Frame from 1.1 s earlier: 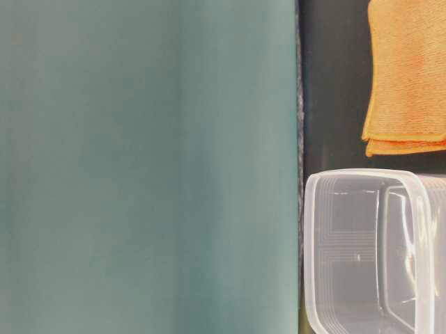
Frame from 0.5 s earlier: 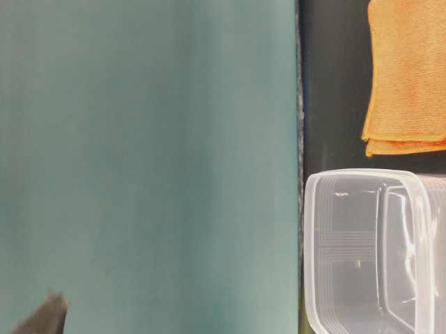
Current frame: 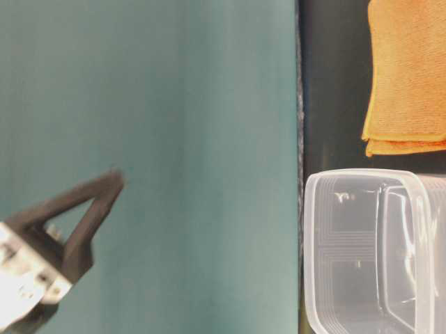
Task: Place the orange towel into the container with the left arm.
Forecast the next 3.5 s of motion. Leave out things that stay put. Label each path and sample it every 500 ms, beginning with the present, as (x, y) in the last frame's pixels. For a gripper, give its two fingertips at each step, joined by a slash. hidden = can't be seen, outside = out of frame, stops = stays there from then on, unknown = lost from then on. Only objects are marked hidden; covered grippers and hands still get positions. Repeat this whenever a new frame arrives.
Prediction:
orange towel: (410, 75) (410, 75) (410, 75) (412, 75) (398, 101) (350, 171) (302, 240) (332, 255)
black robot gripper: (114, 171)/(122, 179) (248, 82)/(254, 91) (375, 26)/(378, 39) (445, 29)/(445, 42) (419, 66)/(420, 74) (352, 151)/(353, 159) (284, 236)/(286, 244) (312, 253)/(315, 262)

